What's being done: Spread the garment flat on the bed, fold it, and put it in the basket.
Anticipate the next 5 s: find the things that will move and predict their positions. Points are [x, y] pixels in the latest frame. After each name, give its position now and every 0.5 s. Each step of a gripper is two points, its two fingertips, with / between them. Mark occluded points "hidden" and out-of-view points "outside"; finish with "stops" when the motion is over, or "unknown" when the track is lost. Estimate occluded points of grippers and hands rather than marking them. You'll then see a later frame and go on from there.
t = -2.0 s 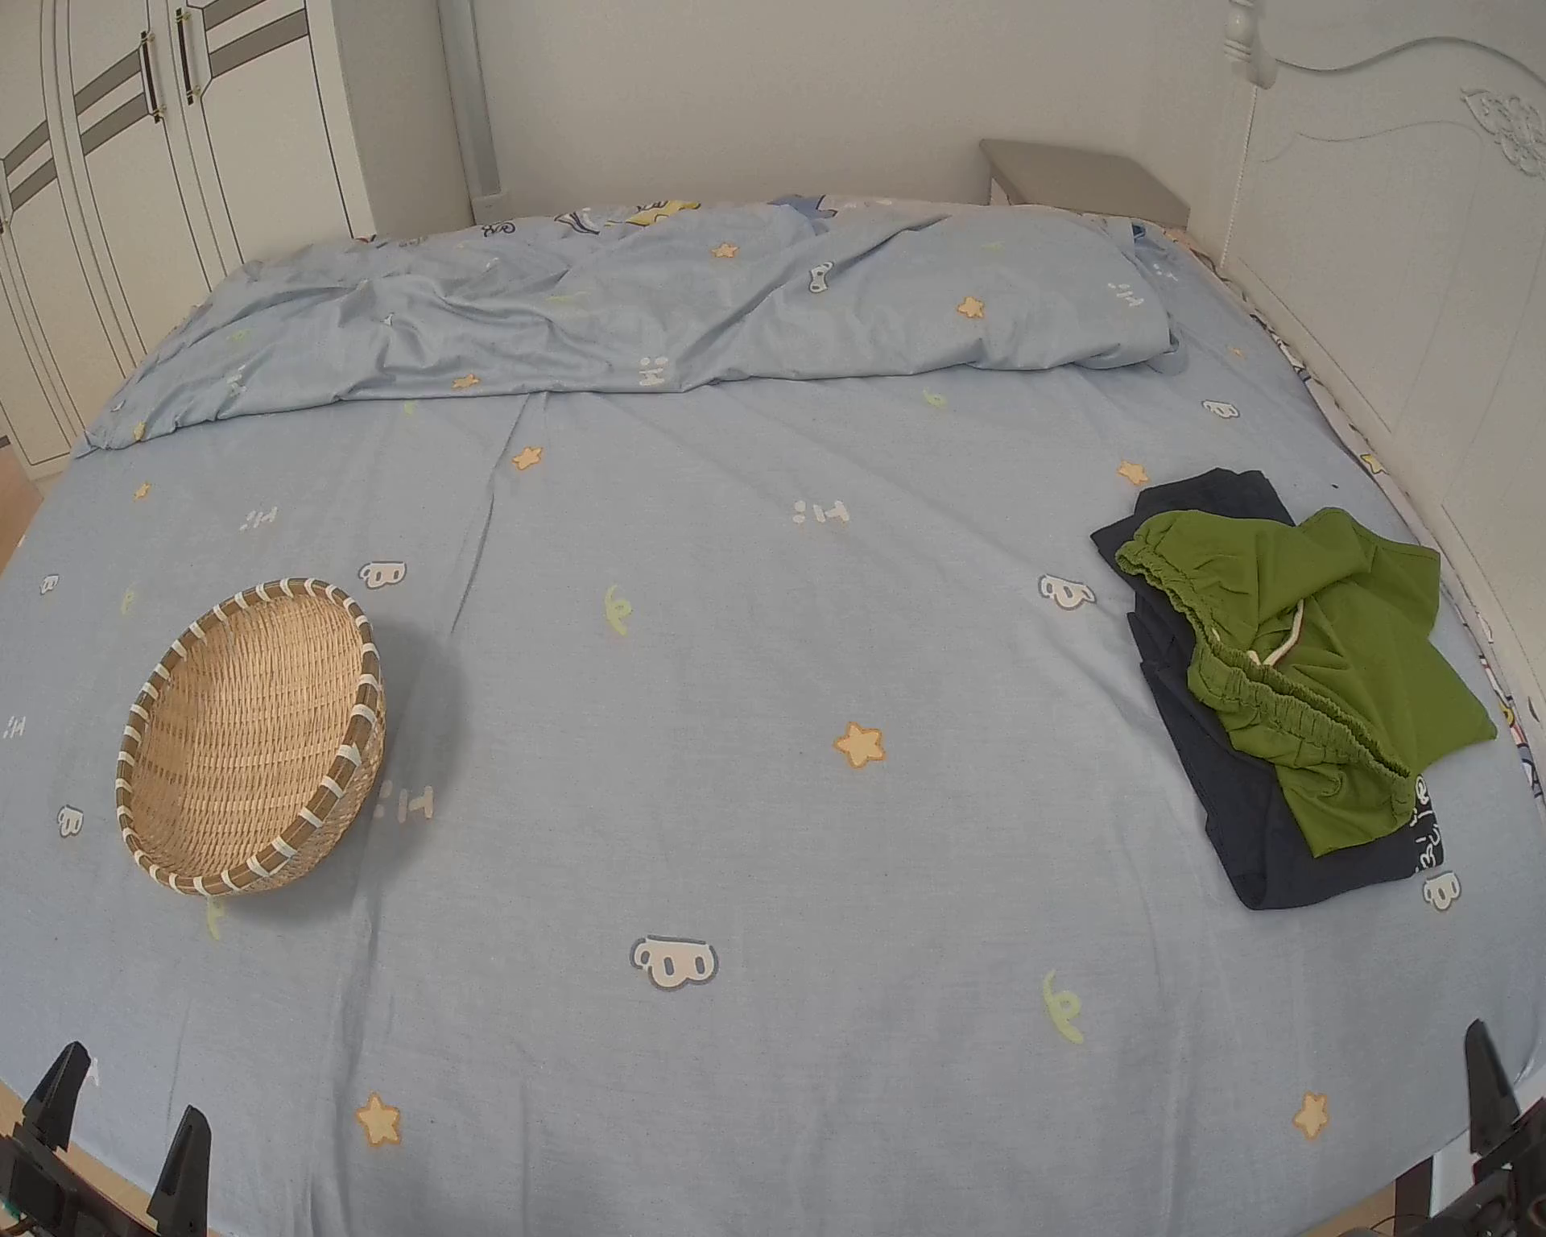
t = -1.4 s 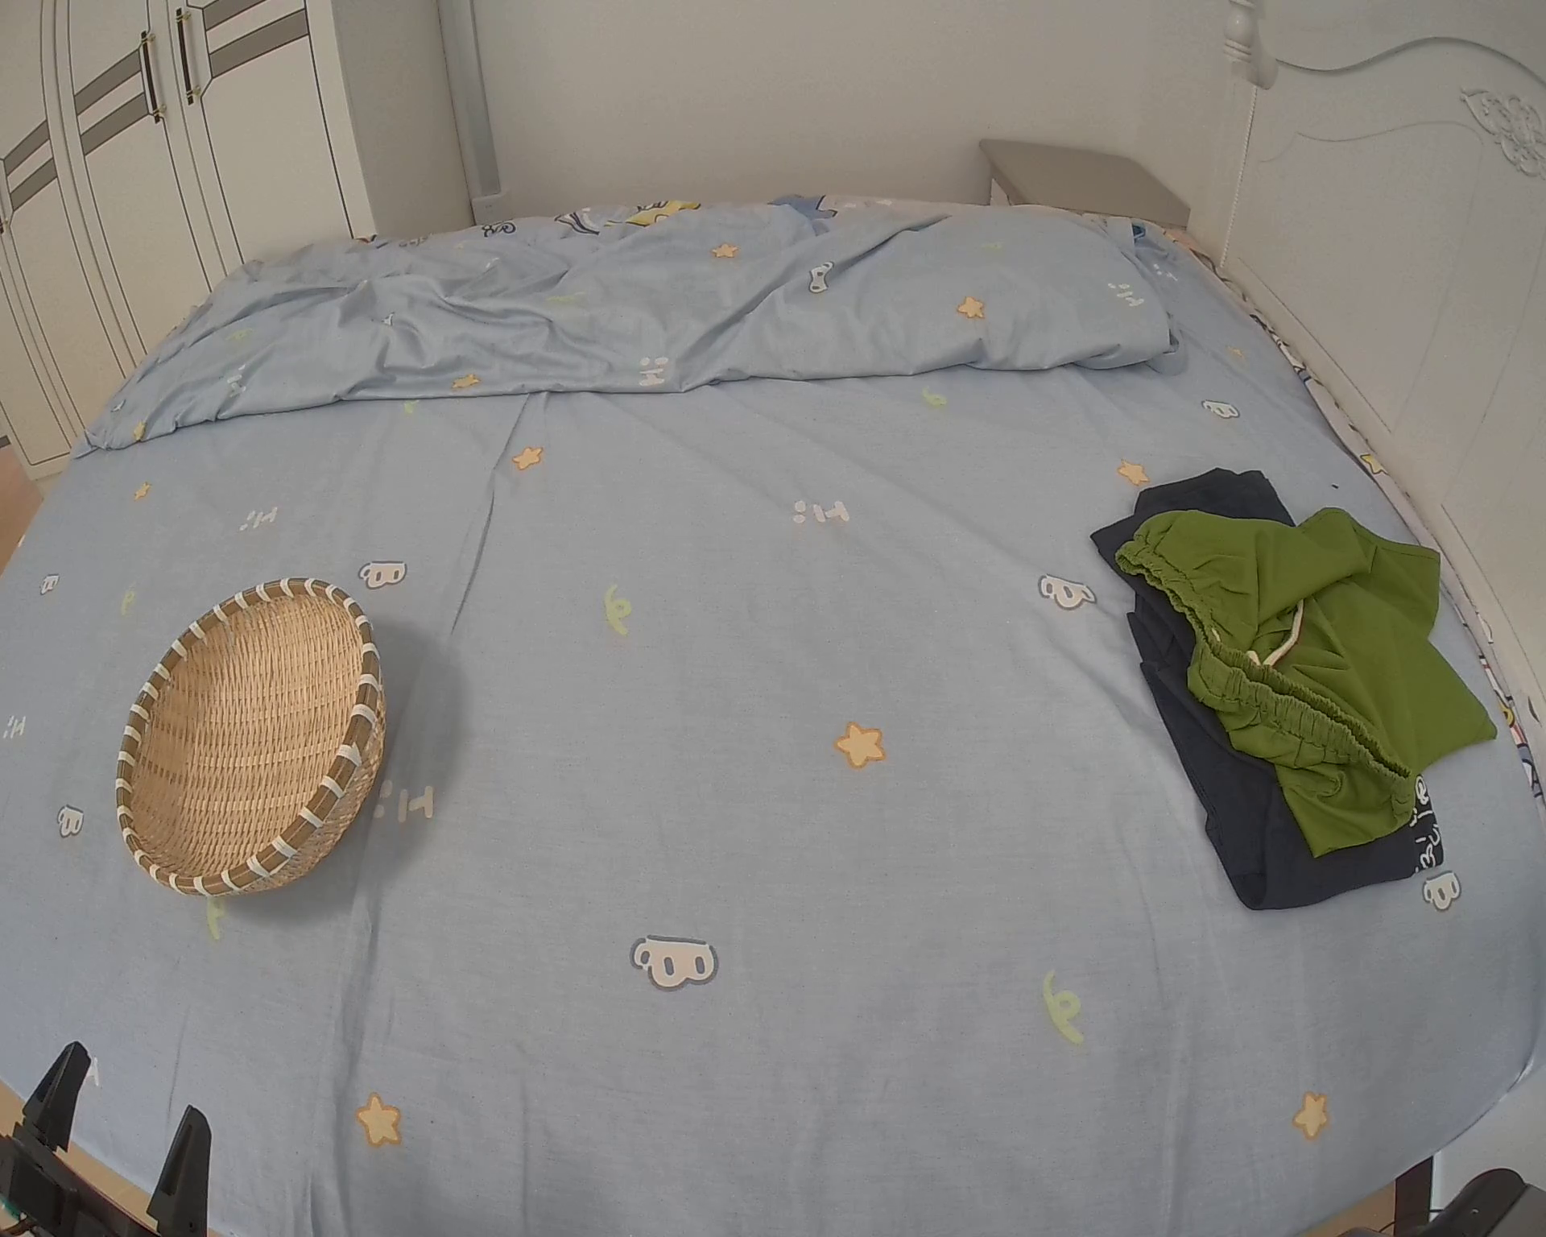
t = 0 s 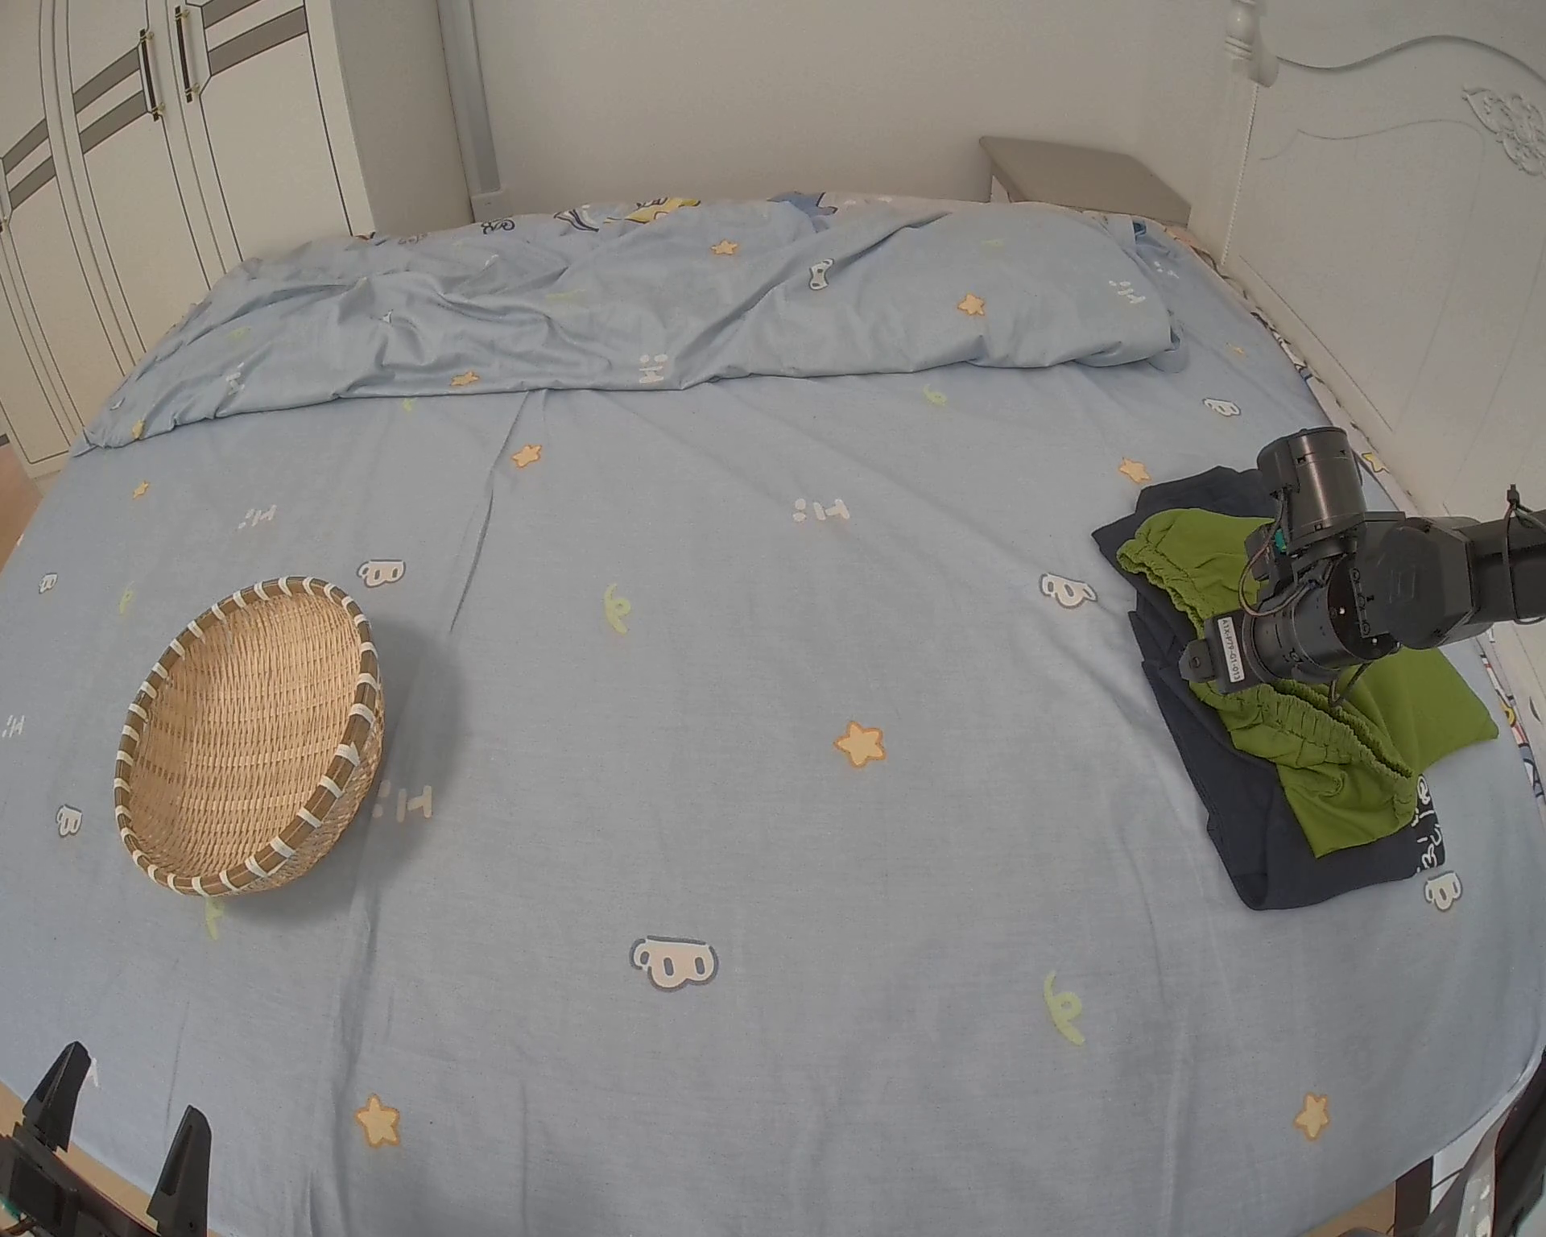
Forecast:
green shorts: [1314, 657] [1314, 657] [1317, 654] [1254, 678] [1145, 720] [1027, 773] [972, 819] [957, 836] stops
robot's left gripper: [77, 1038]/[187, 1104] [77, 1038]/[187, 1104] [77, 1038]/[187, 1104] [77, 1038]/[187, 1104] [77, 1038]/[187, 1104] [77, 1038]/[187, 1104] [77, 1038]/[187, 1104] [74, 1035]/[185, 1103] [4, 929]/[83, 1027] [259, 862]/[334, 893] [603, 960]/[710, 981]
robot's right gripper: [1180, 670]/[1280, 638] [1166, 669]/[1255, 642] [1201, 650]/[1212, 647] [1159, 642]/[1171, 642] [981, 616]/[998, 621] [752, 609]/[773, 616] [682, 794]/[770, 812] [677, 801]/[850, 831] [828, 642]/[992, 708] [944, 498]/[1068, 584] [1057, 573]/[1158, 641]

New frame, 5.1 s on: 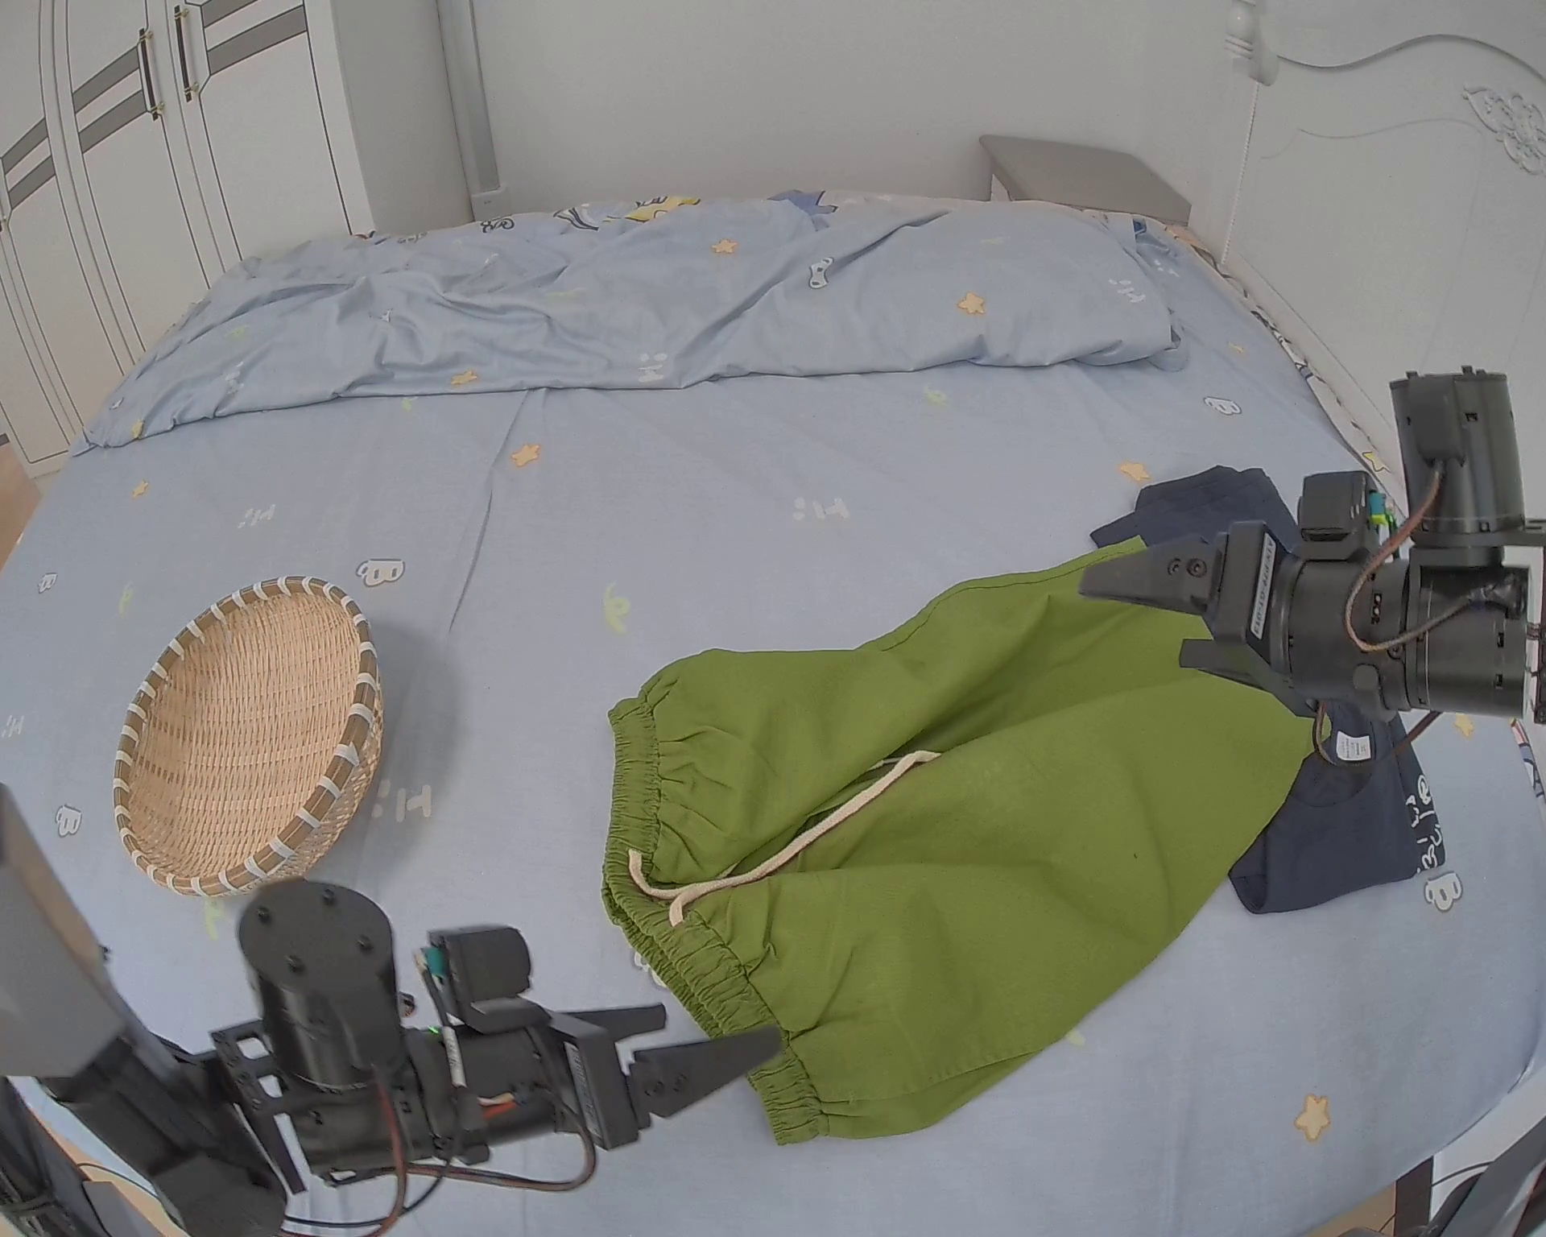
green shorts: [957, 836] [957, 836] [957, 836] [955, 837] [942, 844] [903, 860] [863, 876] [853, 870] stops
robot's left gripper: [656, 1002]/[763, 1027] [713, 1119]/[819, 1147] [726, 1042]/[831, 1055] [769, 1038]/[830, 1043] [742, 1056]/[753, 1056] [531, 1025]/[538, 1020] [459, 1024]/[465, 1020] [436, 989]/[441, 984] stops
robot's right gripper: [1078, 587]/[1176, 652] [1143, 604]/[1230, 666] [1151, 607]/[1238, 670] [1153, 605]/[1239, 667] [1154, 606]/[1239, 669] [1127, 679]/[1207, 732] [1204, 882]/[1276, 901] [1264, 996]/[1318, 980] [1207, 1030]/[1263, 996] [1156, 1059]/[1214, 1023] [1128, 1033]/[1185, 994]

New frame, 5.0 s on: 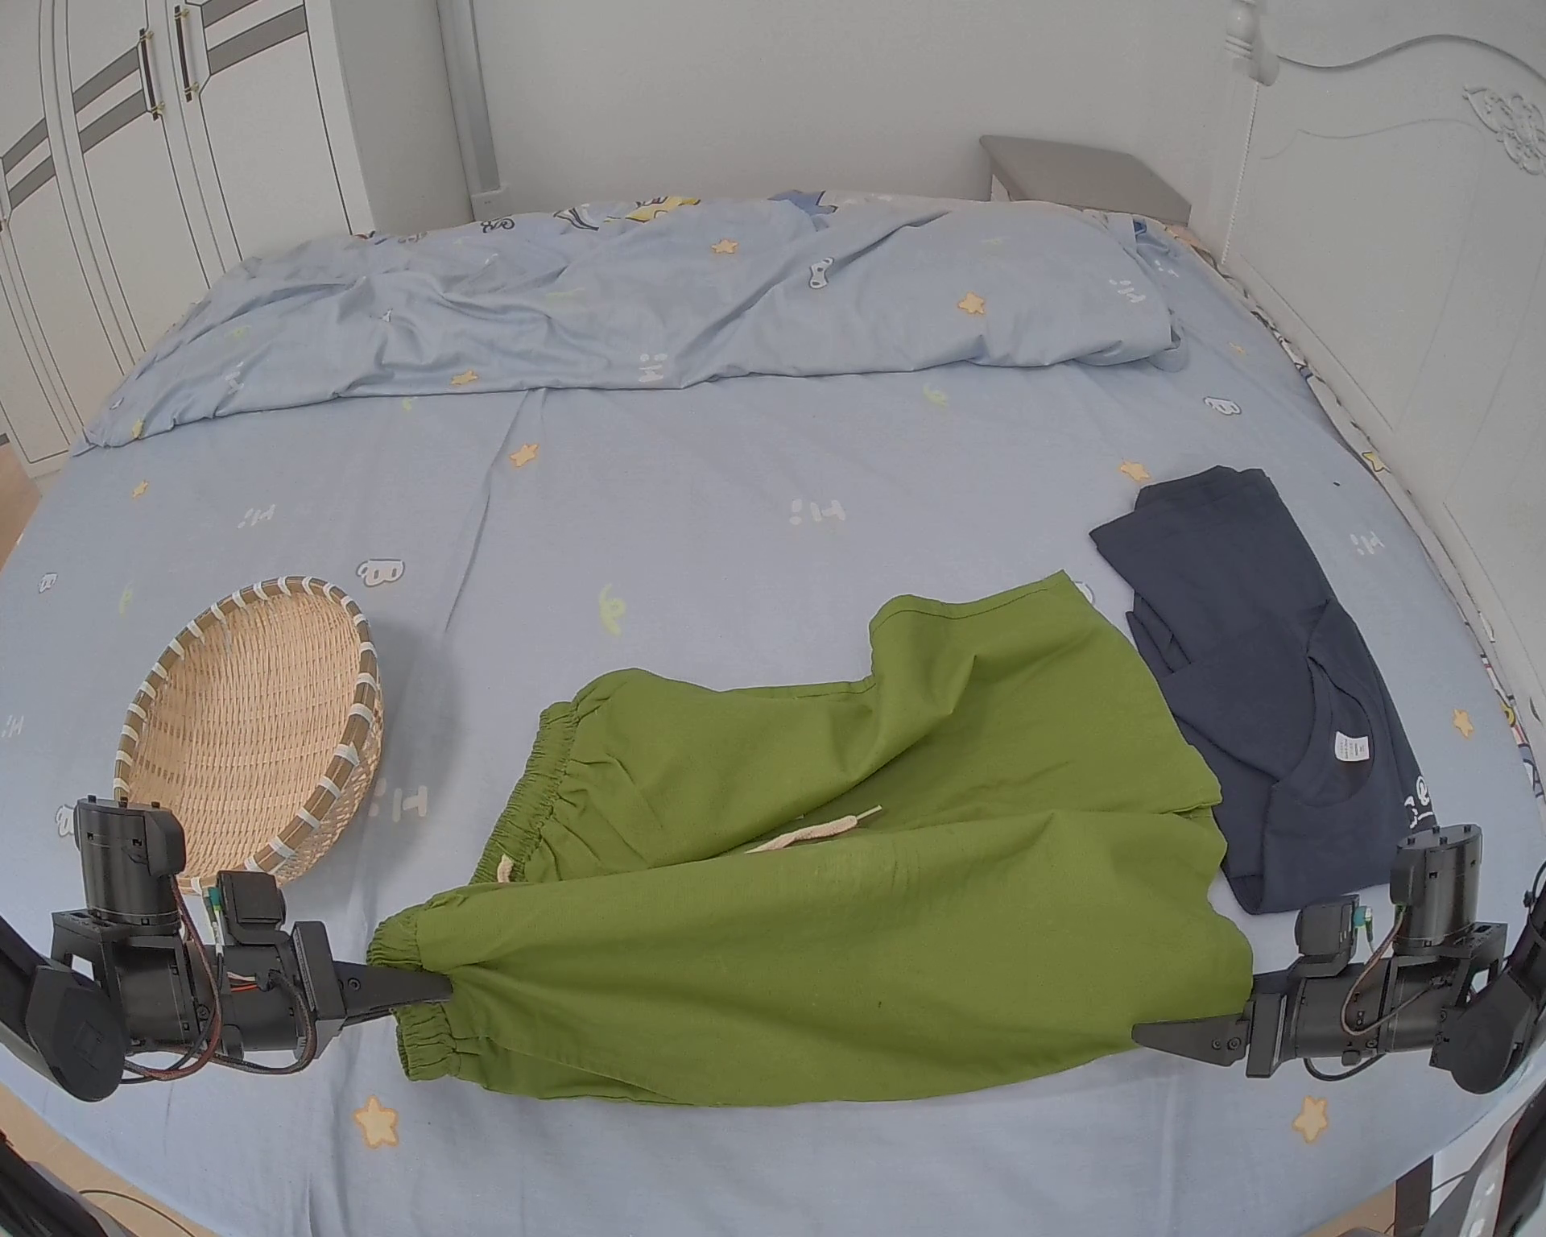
green shorts: [850, 867] [848, 870] [831, 882] [825, 911] [820, 939] [817, 962] stops
robot's left gripper: [432, 980]/[437, 975] [431, 983]/[437, 977] [391, 996]/[396, 990] [368, 1036]/[374, 1032] [371, 1103]/[377, 1101] [389, 1146]/[396, 1146] [369, 1153]/[426, 1145] [336, 1086]/[390, 1074] [307, 902]/[355, 860] [410, 722]/[476, 670] [464, 724]/[533, 679]
robot's right gripper: [1128, 1033]/[1185, 994] [1153, 1021]/[1157, 1018] [1154, 1048]/[1158, 1046] [1184, 1072]/[1188, 1072] [1195, 1122]/[1198, 1122] [1180, 1174]/[1183, 1173] [1155, 1185]/[1198, 1171] [1201, 1097]/[1247, 1077] [1280, 907]/[1319, 885] [1246, 564]/[1283, 565] [1150, 529]/[1196, 536]

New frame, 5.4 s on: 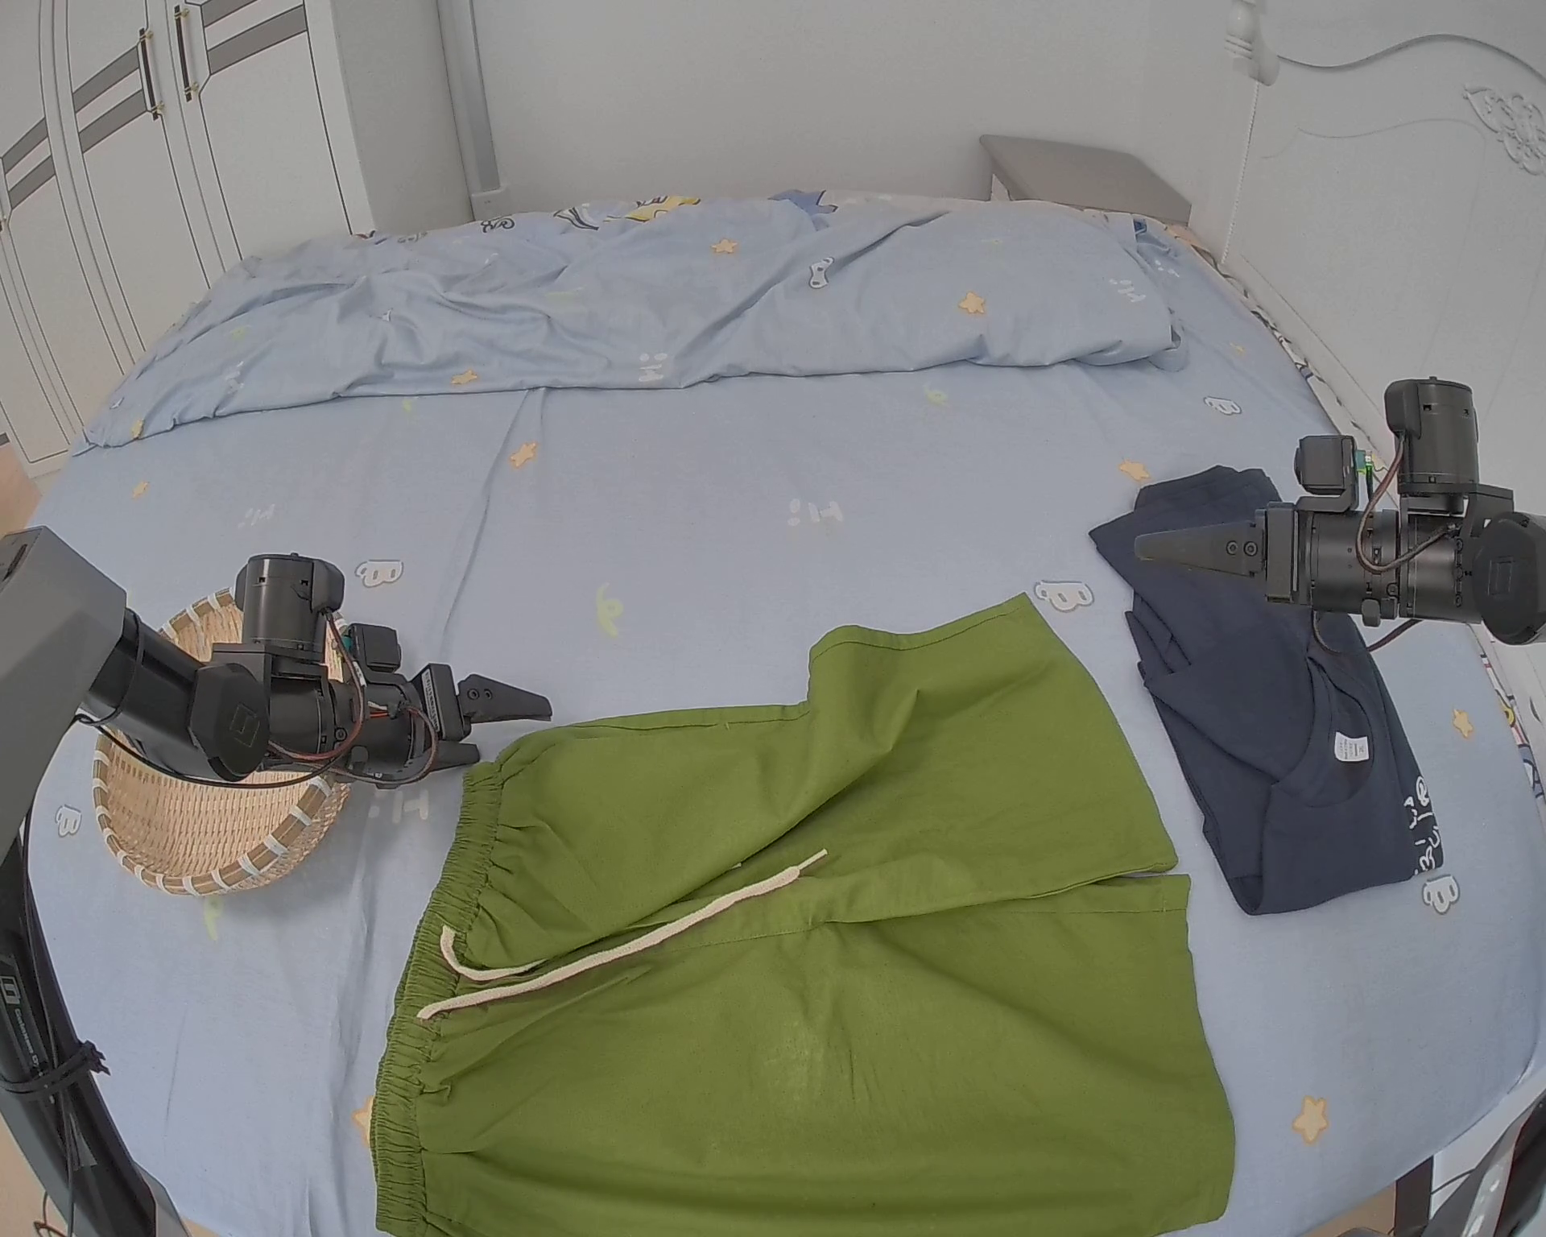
green shorts: [819, 966] [819, 966] [816, 964] [812, 957] [812, 954] [812, 952] [813, 946] [812, 928] stops
robot's left gripper: [471, 752]/[539, 708] [501, 764]/[516, 754] [496, 737]/[504, 731] [485, 712]/[493, 707] [480, 706]/[489, 700] [480, 706]/[489, 701] [482, 708]/[490, 703] [457, 678]/[465, 673] [443, 667]/[451, 661] [419, 685]/[474, 647] [417, 682]/[481, 637]
robot's right gripper: [1135, 552]/[1183, 560] [1125, 565]/[1173, 572] [1114, 557]/[1164, 565] [1053, 559]/[1105, 565] [992, 614]/[1052, 612] [982, 630]/[1040, 629] [1008, 634]/[1013, 634] [1045, 606]/[1049, 607] [1044, 600]/[1049, 601] [1021, 590]/[1071, 599] [1030, 569]/[1090, 583]

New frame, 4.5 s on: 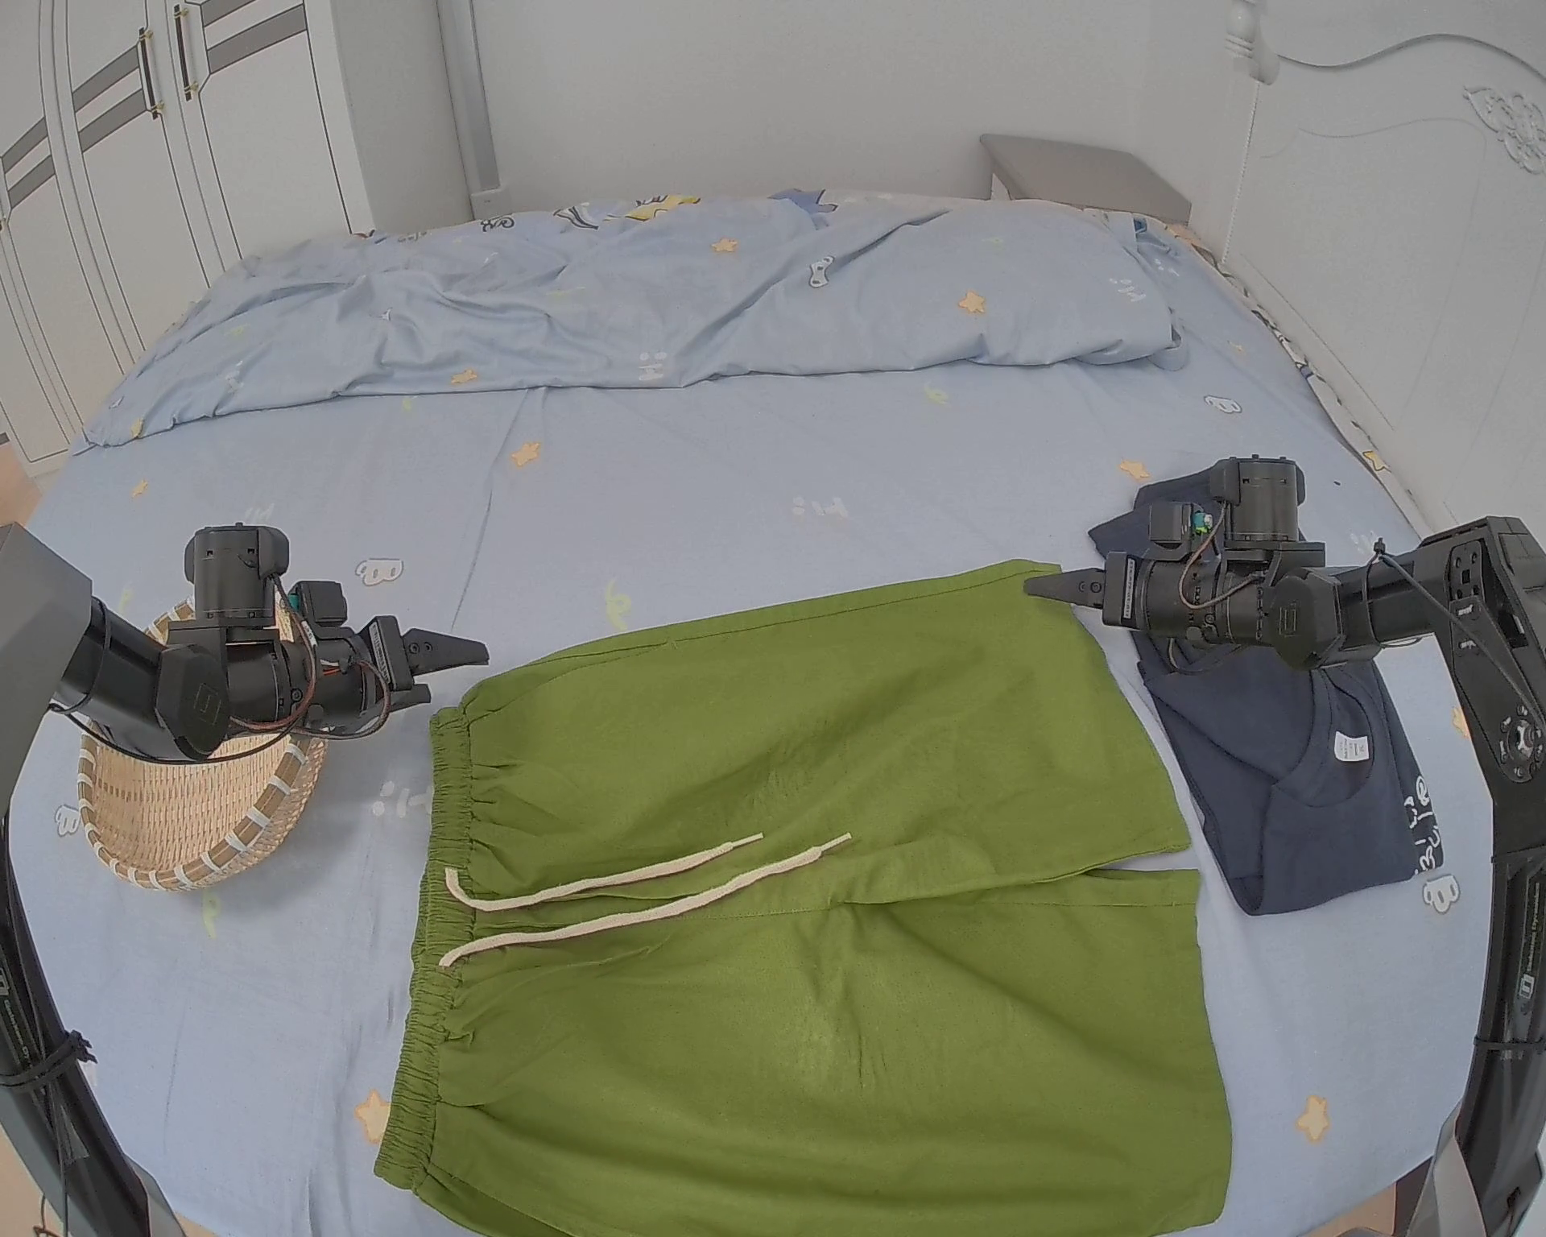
robot's left gripper: [419, 685]/[474, 647] [417, 682]/[481, 637] [406, 824]/[473, 775] [366, 1090]/[434, 1062] [376, 1153]/[451, 1133] [408, 1170]/[440, 1162] [408, 1153]/[417, 1151] [390, 1122]/[398, 1119] stops
robot's right gripper: [1021, 590]/[1071, 599] [1030, 569]/[1090, 583] [1098, 595]/[1156, 622] [1203, 693]/[1257, 723] [1237, 671]/[1289, 701] [1234, 674]/[1285, 703] [1218, 796]/[1272, 818] [1200, 1124]/[1253, 1119] [1156, 1211]/[1211, 1187] [1131, 1235]/[1191, 1208] outside/[1181, 1229]

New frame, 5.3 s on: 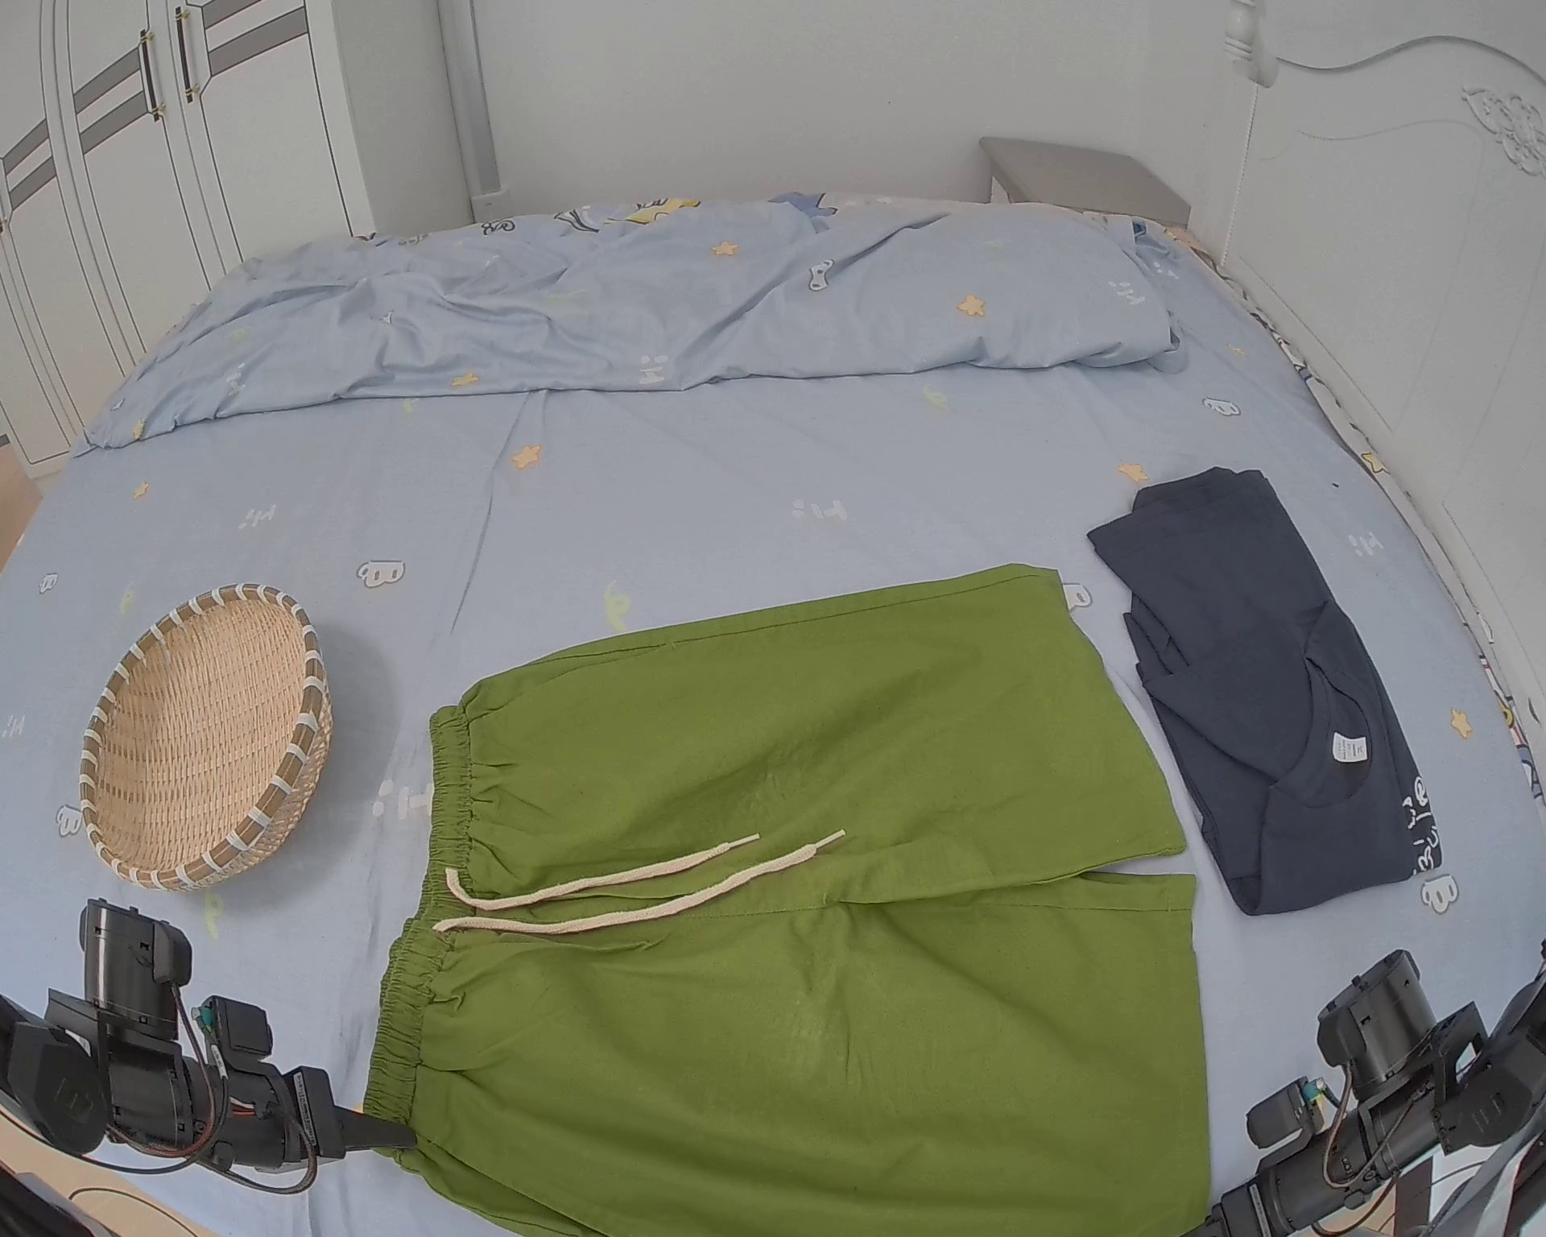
green shorts: [802, 920] [803, 920] [804, 920] [806, 909] [813, 852] [820, 795] [825, 761] [827, 761] [830, 761] [839, 748] [850, 730]
robot's left gripper: [396, 1128]/[404, 1126] [395, 1127]/[403, 1125] [395, 1129]/[403, 1127] [391, 1111]/[399, 1107] [386, 955]/[393, 947] [409, 767]/[417, 756] [403, 726]/[410, 716] [405, 736]/[412, 725] [402, 736]/[409, 725] [402, 729]/[409, 718] [391, 712]/[398, 700]
robot's right gripper: outside outside/[1173, 1224] outside [1162, 1213]/[1168, 1211] [1208, 915]/[1213, 915] [1214, 673]/[1220, 677] [1183, 587]/[1189, 592] [1223, 642]/[1229, 647] [1218, 639]/[1225, 642] [1207, 546]/[1214, 551] [1142, 501]/[1150, 506]

